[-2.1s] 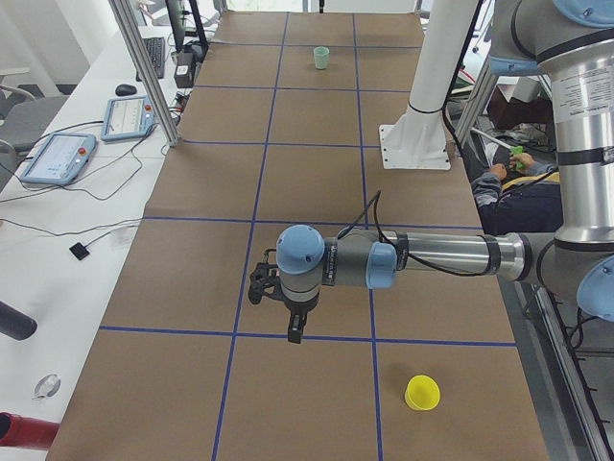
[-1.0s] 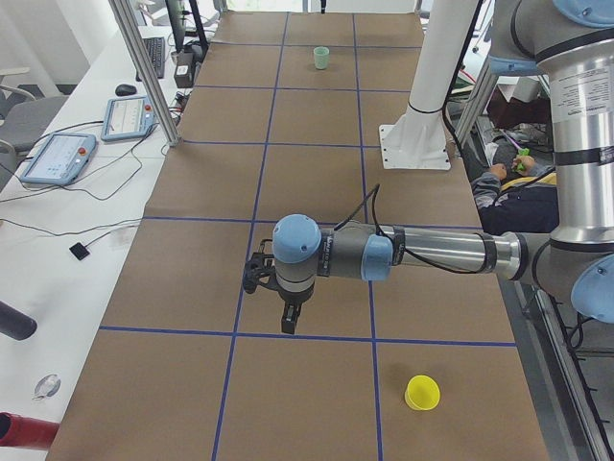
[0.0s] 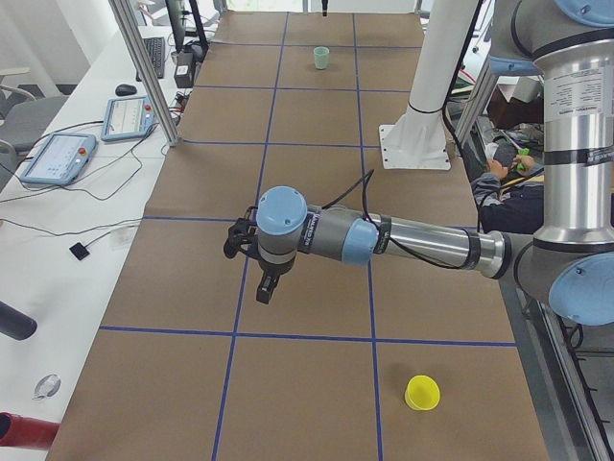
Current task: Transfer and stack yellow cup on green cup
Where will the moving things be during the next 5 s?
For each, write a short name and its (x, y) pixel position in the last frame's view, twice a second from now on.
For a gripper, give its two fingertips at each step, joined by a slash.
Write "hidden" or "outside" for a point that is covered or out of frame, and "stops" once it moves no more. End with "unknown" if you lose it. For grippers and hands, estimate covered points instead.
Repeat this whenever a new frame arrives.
robot's left gripper: (267, 295)/(280, 263) (260, 279)/(272, 247) (251, 294)/(248, 261) (247, 316)/(226, 288) (284, 343)/(249, 332) (333, 340)/(294, 348) (371, 335)/(339, 354) (395, 335)/(372, 360) (405, 353)/(384, 379) (415, 363)/(396, 390) (421, 374)/(404, 403)

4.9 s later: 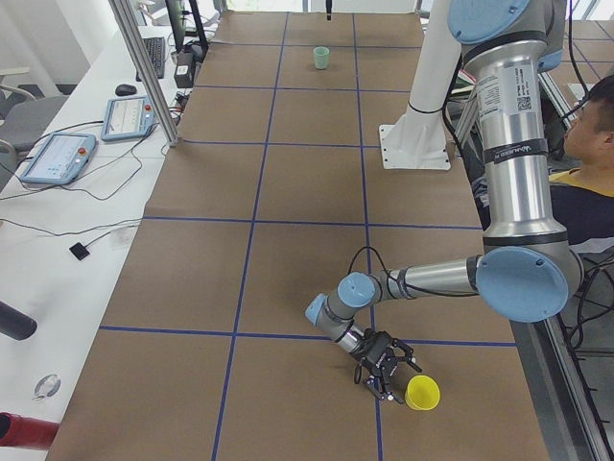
yellow cup: (422, 393) (423, 394) (426, 399) (433, 413) (439, 427) (431, 447) (385, 448) (313, 424) (241, 401) (207, 322) (186, 225)
robot's left gripper: (420, 373)/(403, 401) (429, 387)/(413, 417) (434, 390)/(420, 417) (443, 398)/(431, 421) (456, 419)/(440, 441) (456, 455)/outside outside outside (266, 451)/(246, 428) (184, 344)/(178, 322) (176, 248)/(184, 229)
robot's right gripper: (328, 23)/(328, 17) (328, 23)/(329, 17) (329, 23)/(329, 17) (329, 23)/(329, 17) (329, 23)/(329, 17) (328, 23)/(328, 17) (325, 21)/(325, 15) (320, 18)/(319, 12) (312, 14)/(310, 8) (304, 10)/(301, 3) (299, 6)/outside

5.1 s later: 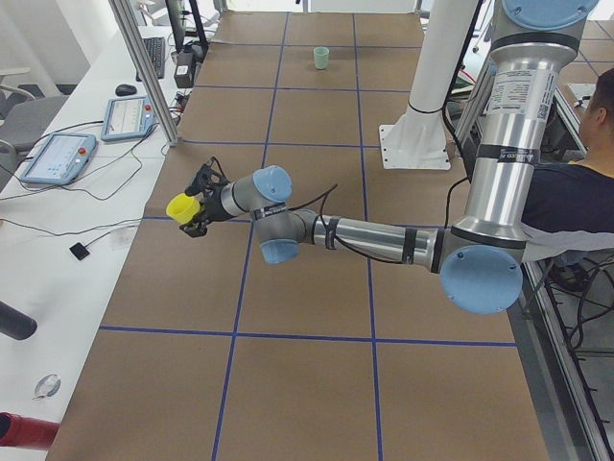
yellow cup: (182, 208) (215, 170) (247, 132) (266, 111) (271, 105) (276, 105) (280, 106) (284, 107) stops
robot's left gripper: (181, 233)/(190, 215) (221, 160)/(236, 148) (253, 131)/(270, 124) (260, 119)/(277, 114) (263, 112)/(280, 110) (270, 113)/(286, 112) (274, 114)/(290, 113) (277, 113)/(293, 112) stops
robot's right gripper: (297, 6)/outside (288, 11)/(280, 4) (273, 23)/(267, 19) (268, 41)/(266, 38) (277, 57)/(275, 53) (281, 73)/(281, 67) (280, 86)/(280, 78) (285, 100)/(284, 92) (285, 106)/(284, 97) (285, 108)/(284, 101) (289, 113)/(287, 107)

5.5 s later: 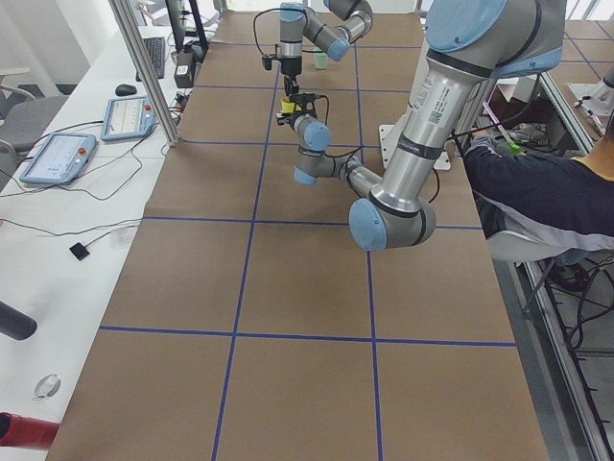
yellow cup: (290, 108) (290, 108) (290, 107) (288, 105) (285, 104) (276, 89) (262, 67) (249, 45) (258, 35) (277, 32) (296, 29)
robot's left gripper: (282, 114)/(298, 113) (283, 114)/(299, 113) (284, 114)/(300, 113) (284, 114)/(301, 113) (282, 119)/(304, 117) (278, 122)/(300, 120) (260, 149)/(281, 145) (228, 189)/(249, 180) (219, 237)/(239, 219) (222, 298)/(244, 275) (250, 309)/(266, 280)
robot's right gripper: (292, 112)/(290, 108) (293, 111)/(291, 108) (293, 111)/(291, 108) (291, 109)/(290, 109) (289, 107)/(288, 107) (271, 88)/(271, 87) (252, 60)/(252, 59) (248, 40)/(249, 40) (259, 34)/(259, 33) (279, 24)/(279, 24) (299, 24)/(299, 23)

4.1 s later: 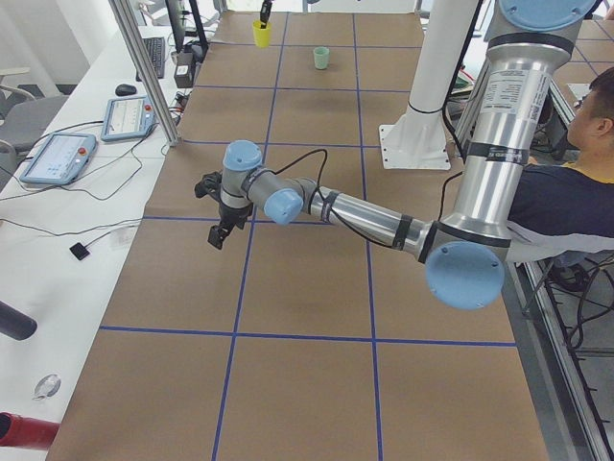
yellow cup: (262, 34) (281, 31) (301, 28) (313, 31) (318, 38) (321, 43) (321, 45) (321, 50) stops
robot's left gripper: (219, 249)/(239, 231) (227, 308)/(248, 283) (254, 305)/(270, 277) (258, 301)/(273, 272) (258, 300)/(273, 271) (258, 300)/(273, 271) (258, 300)/(273, 271) (258, 300)/(273, 271) (260, 300)/(274, 271) (271, 301)/(283, 270) (287, 313)/(297, 281)
robot's right gripper: (264, 32)/(264, 32) (284, 23)/(284, 22) (304, 25)/(304, 24) (313, 30)/(313, 30) (316, 40)/(316, 40) (320, 41)/(320, 41) (320, 42)/(320, 42) (320, 44)/(320, 42) (315, 41)/(314, 35) (310, 19)/(310, 11) (317, 4)/outside

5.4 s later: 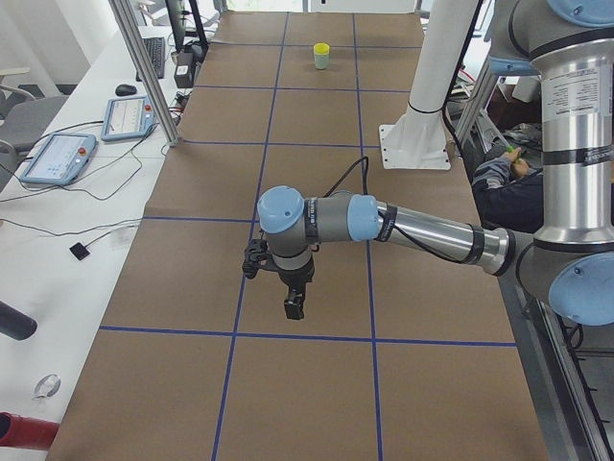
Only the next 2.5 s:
robot's left gripper: (306, 316)/(314, 283) (312, 317)/(320, 284) (300, 336)/(311, 303) stops

